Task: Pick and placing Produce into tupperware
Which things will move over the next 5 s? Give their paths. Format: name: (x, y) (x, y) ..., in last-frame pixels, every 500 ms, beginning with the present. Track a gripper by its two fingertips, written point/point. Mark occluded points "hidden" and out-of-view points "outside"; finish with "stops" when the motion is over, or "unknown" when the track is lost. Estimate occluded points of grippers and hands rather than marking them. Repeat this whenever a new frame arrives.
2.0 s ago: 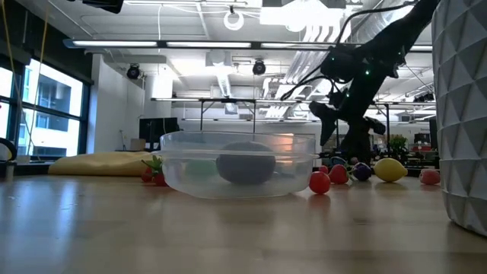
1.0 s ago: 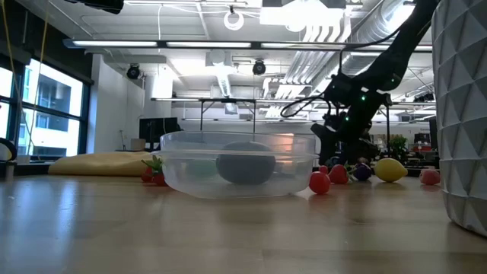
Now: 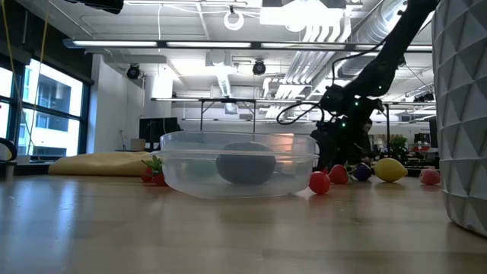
small red fruit: (323, 170) (323, 170) (323, 170) (324, 170) (325, 170) (326, 163) (326, 120) (309, 45) (286, 65) (283, 110) (284, 148)
robot's right gripper: (320, 171)/(330, 174) (318, 168)/(328, 170) (319, 169)/(328, 171) (318, 173)/(326, 174) (320, 173)/(325, 174) (322, 170)/(326, 171) (321, 122)/(325, 125) (303, 36)/(304, 45) (274, 56)/(276, 66) (268, 124)/(268, 129) (278, 148)/(276, 150)

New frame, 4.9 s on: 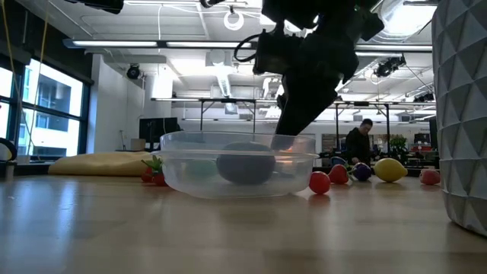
small red fruit: (284, 145) (287, 156) (289, 167) (291, 175) stops
robot's right gripper: (277, 147)/(276, 149) (279, 153)/(276, 155) (273, 152)/(271, 154) (270, 93)/(274, 98) (361, 109)/(371, 110) (376, 119)/(386, 121) (387, 140)/(397, 143) (387, 150)/(405, 154) (380, 156)/(398, 160) (377, 172)/(395, 175) (378, 179)/(396, 181)

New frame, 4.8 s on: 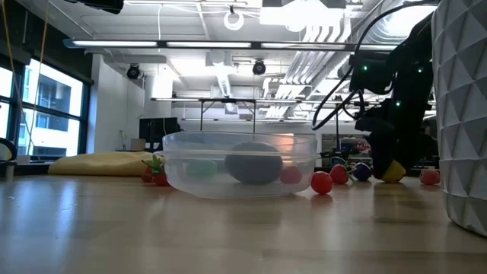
yellow lemon: (390, 170) (388, 170) (384, 166) (350, 101) (301, 32) (251, 58) (211, 127) (215, 159) (215, 160) (214, 161) (207, 166)
robot's right gripper: (379, 179)/(397, 181) (376, 178)/(392, 180) (375, 177)/(389, 179) (347, 120)/(357, 128) (294, 7)/(298, 25) (233, 57)/(238, 74) (200, 144)/(205, 151) (202, 169)/(206, 172) stops

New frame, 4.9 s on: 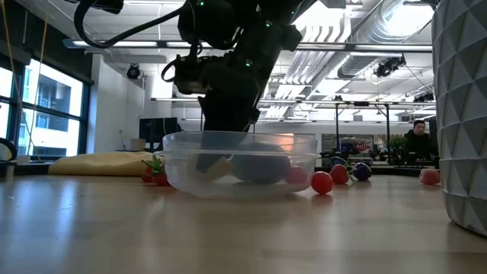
yellow lemon: (209, 165) (196, 167) (191, 167) (188, 167) stops
robot's right gripper: (202, 171)/(209, 172) (206, 130)/(212, 138) (262, 79)/(273, 83) (303, 87)/(318, 87) (331, 126)/(354, 129) (341, 139)/(367, 146) (347, 149)/(374, 156) (347, 171)/(374, 177) (347, 173)/(373, 178) (346, 173)/(372, 178) (349, 174)/(369, 178)

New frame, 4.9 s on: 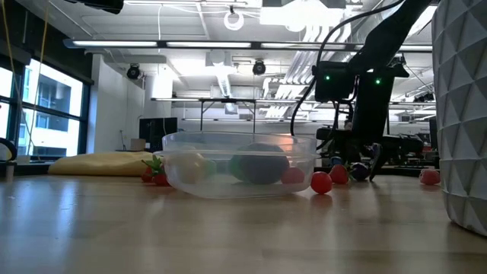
purple eggplant: (359, 172) (359, 172) (359, 172) (357, 172) (356, 171) (352, 162) (311, 89) hidden (227, 94) (221, 117) (219, 137)
robot's right gripper: (348, 174)/(370, 178) (349, 175)/(366, 178) (348, 174)/(365, 177) (348, 175)/(364, 177) (347, 176)/(360, 175) (347, 176)/(358, 174) (304, 104)/(312, 107) outside (234, 75)/(233, 87) (228, 132)/(227, 139) (227, 136)/(228, 141)

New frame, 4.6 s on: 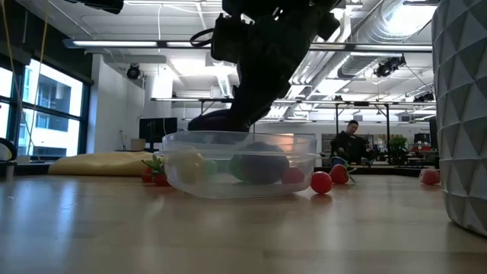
purple eggplant: (220, 123) (219, 140) (219, 157) (218, 167) stops
robot's right gripper: (227, 133)/(226, 139) (229, 137)/(230, 143) (229, 140)/(230, 145) (272, 90)/(276, 96) (338, 142)/(336, 147) (344, 169)/(339, 169) (342, 169)/(335, 168) (347, 173)/(339, 172) (347, 178)/(338, 177) (349, 185)/(340, 183) (347, 185)/(340, 183)

